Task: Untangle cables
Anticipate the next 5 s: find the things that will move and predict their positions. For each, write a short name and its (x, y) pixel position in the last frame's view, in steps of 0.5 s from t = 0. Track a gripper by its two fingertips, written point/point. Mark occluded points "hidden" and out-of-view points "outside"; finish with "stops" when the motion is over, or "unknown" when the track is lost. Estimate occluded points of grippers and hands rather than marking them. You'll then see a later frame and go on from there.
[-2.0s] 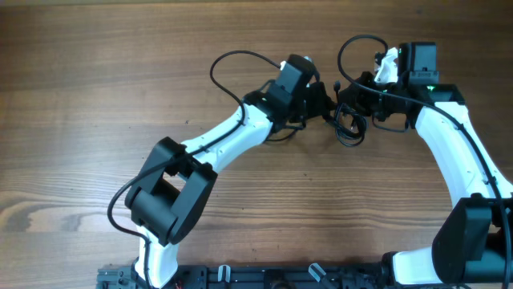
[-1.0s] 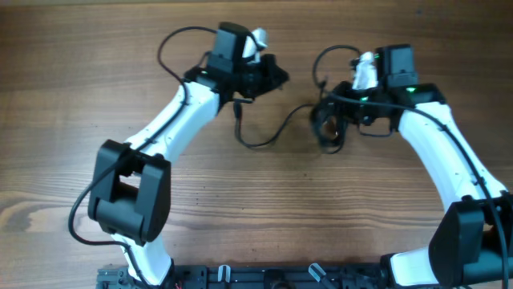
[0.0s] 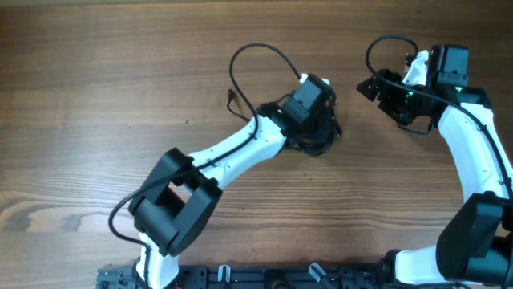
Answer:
tangled black cables: (305, 121) (305, 121) (305, 121) (303, 120) (305, 94) (307, 92) (305, 91) (291, 87) (292, 95) (293, 109) (298, 118)
robot's left gripper: (317, 121)/(325, 123) (298, 127)/(313, 138) (282, 102)/(304, 107) (295, 111)/(295, 111) (306, 76)/(306, 76) (304, 72)/(305, 72) (298, 65)/(298, 65) (243, 77)/(244, 77) (250, 70)/(251, 70) (300, 95)/(300, 95) (294, 109)/(297, 108)
robot's right gripper: (359, 87)/(379, 104) (358, 91)/(379, 107) (358, 91)/(379, 107) (358, 91)/(379, 107) (328, 90)/(347, 97) (319, 91)/(334, 97) (332, 101)/(334, 102) (332, 107)/(335, 109) (328, 102)/(330, 103) (300, 102)/(302, 104) (295, 92)/(297, 93)

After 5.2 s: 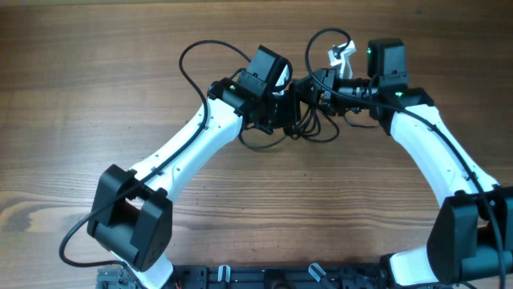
tangled black cables: (300, 120) (302, 130) (300, 131) (296, 130) stops
robot's left gripper: (299, 117)/(300, 117) (305, 116)/(305, 116) (299, 112)/(299, 112) (299, 112)/(299, 112) (294, 113)/(304, 109) (293, 100)/(314, 99) (299, 117)/(317, 122) (293, 113)/(311, 117) (283, 111)/(298, 112) (298, 124)/(312, 127) (304, 119)/(318, 123)
robot's right gripper: (290, 88)/(299, 96) (310, 93)/(332, 108) (330, 124)/(350, 130) (326, 136)/(336, 138) (327, 134)/(328, 134) (328, 120)/(329, 120) (320, 112)/(321, 113) (317, 115)/(317, 115) stops

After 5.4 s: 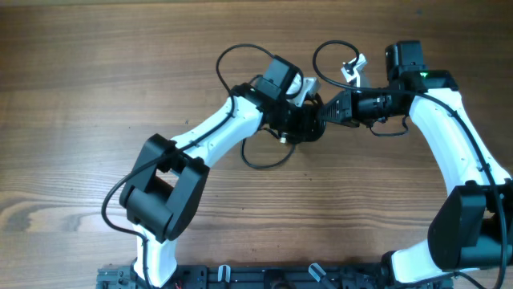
tangled black cables: (295, 128) (282, 115) (273, 102) (274, 92) (275, 86) (279, 85) (279, 88) (277, 87) (283, 96) (300, 107) (300, 113)
robot's left gripper: (312, 128)/(322, 129) (295, 105)/(295, 105) (242, 65)/(242, 65) (261, 73)/(261, 73) (270, 68)/(270, 67) (266, 62)/(266, 62) (233, 58)/(233, 58) (257, 50)/(257, 50) (270, 58)/(270, 58) (293, 69)/(293, 69) (290, 72)/(290, 72)
robot's right gripper: (318, 114)/(318, 115) (338, 105)/(339, 105) (415, 92)/(415, 92) (321, 81)/(338, 95) (291, 75)/(309, 92) (302, 93)/(303, 93) (373, 82)/(373, 82) (342, 92)/(343, 93) (337, 84)/(352, 94) (315, 63)/(324, 58) (296, 64)/(305, 69)

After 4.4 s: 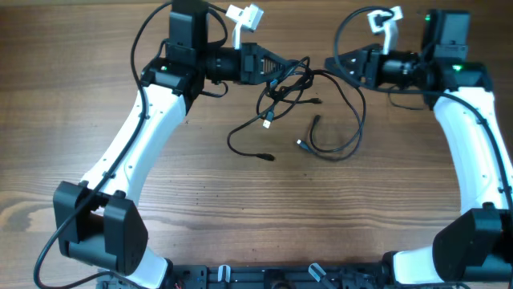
tangled black cables: (300, 106) (301, 113) (300, 112) (298, 111) (296, 110) (297, 107) (305, 97) (306, 96) (306, 96) (303, 96) (301, 92)
robot's left gripper: (291, 67)/(291, 67) (290, 72)/(290, 72) (289, 71)/(289, 71) (264, 80)/(265, 80) (266, 80)/(266, 80) (260, 75)/(260, 75) (286, 57)/(286, 57) (286, 58)/(286, 58) (282, 61)/(282, 61) (281, 62)/(281, 62) (289, 55)/(289, 55)
robot's right gripper: (323, 64)/(334, 59) (301, 61)/(309, 65) (291, 74)/(295, 77) (355, 63)/(355, 63) (406, 66)/(406, 67) (403, 68)/(411, 77) (332, 70)/(333, 70) (295, 68)/(295, 68) (288, 76)/(288, 76) (284, 82)/(285, 82) (287, 78)/(287, 78)

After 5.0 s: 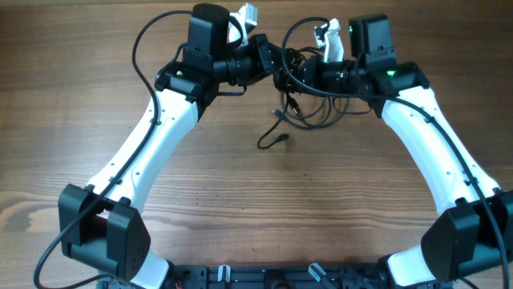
tangled black cables: (301, 92) (310, 100) (310, 100) (306, 102) (292, 105) (288, 107) (281, 105) (273, 106) (270, 111) (266, 115) (264, 121)
robot's left gripper: (289, 55)/(289, 55) (290, 55)/(290, 55) (287, 51)/(287, 51) (251, 82)/(250, 81) (243, 94)/(243, 94) (245, 94)/(245, 94) (243, 105)/(243, 104) (242, 107)/(242, 107) (241, 108)/(241, 108) (234, 126)/(234, 126) (230, 129)/(230, 125)
robot's right gripper: (287, 78)/(287, 78) (331, 64)/(334, 67) (312, 72)/(318, 76) (327, 70)/(338, 70) (270, 106)/(281, 102) (264, 108)/(269, 107) (272, 103)/(272, 103) (274, 115)/(275, 115) (278, 127)/(279, 127) (275, 125)/(276, 124) (268, 111)/(282, 110)

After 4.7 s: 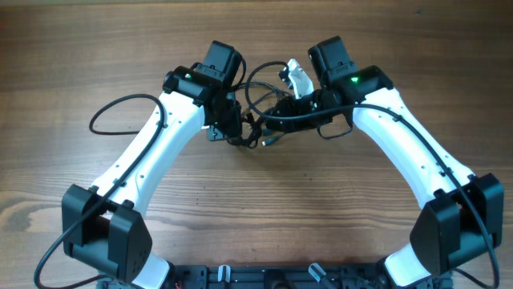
tangled black cables: (264, 116) (265, 125) (266, 133) (266, 133) (266, 133) (263, 132) (251, 127) (245, 120) (250, 116) (255, 114) (259, 112)
robot's left gripper: (235, 126)/(234, 123) (212, 137)/(231, 103) (215, 142)/(251, 139) (249, 137)/(267, 159) (252, 138)/(260, 165) (250, 137)/(256, 156) (243, 126)/(243, 126) (248, 121)/(248, 120) (257, 108)/(257, 108) (261, 108)/(261, 108) (263, 106)/(263, 106)
robot's right gripper: (268, 124)/(279, 123) (277, 109)/(294, 109) (279, 114)/(305, 113) (279, 114)/(307, 113) (280, 114)/(309, 113) (280, 113)/(309, 112) (275, 105)/(301, 105) (267, 104)/(280, 106) (272, 103)/(285, 103) (282, 100)/(283, 100) (291, 110)/(291, 110)

